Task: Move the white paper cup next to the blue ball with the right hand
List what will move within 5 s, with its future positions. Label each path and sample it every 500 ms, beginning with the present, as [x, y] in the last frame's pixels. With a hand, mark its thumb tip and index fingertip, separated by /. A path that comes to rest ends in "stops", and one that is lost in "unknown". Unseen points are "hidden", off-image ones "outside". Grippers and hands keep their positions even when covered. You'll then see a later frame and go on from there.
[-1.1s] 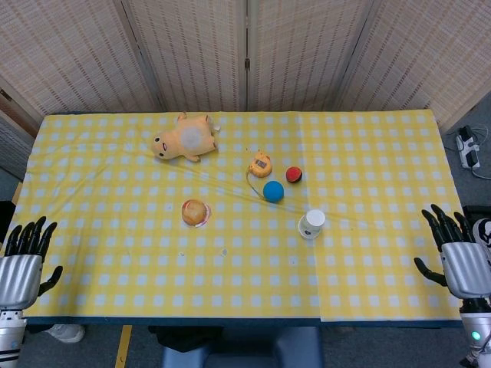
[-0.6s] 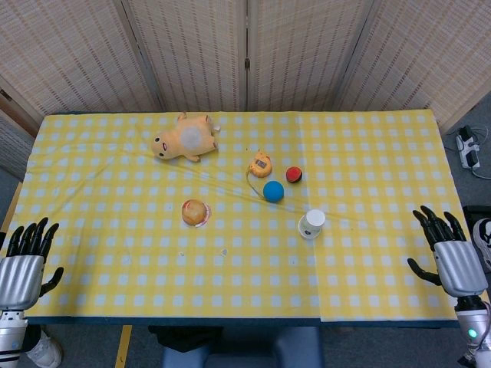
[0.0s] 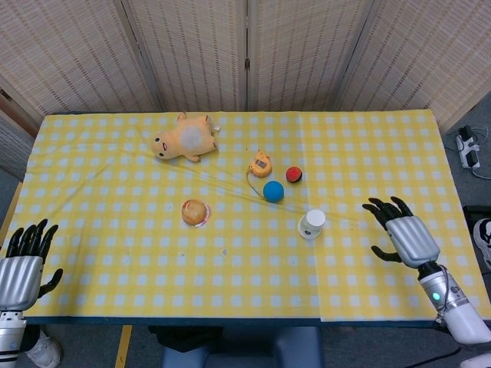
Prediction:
white paper cup: [311, 223] [311, 223] [311, 223] [311, 223] [311, 222] [312, 219] [312, 220] [305, 215] [289, 220] [285, 225] [284, 225]
left robot hand: [61, 270]/[57, 225] [64, 273]/[61, 229] [64, 275]/[62, 231] stops
right robot hand: [373, 247]/[363, 205] [336, 234]/[322, 200] [323, 228]/[309, 201] [321, 228]/[308, 206] [320, 227]/[308, 208] [323, 223]/[311, 203] [322, 225]/[311, 205] [316, 221]/[304, 200] [300, 225]/[286, 205] [295, 229]/[282, 210] [294, 229]/[279, 208]

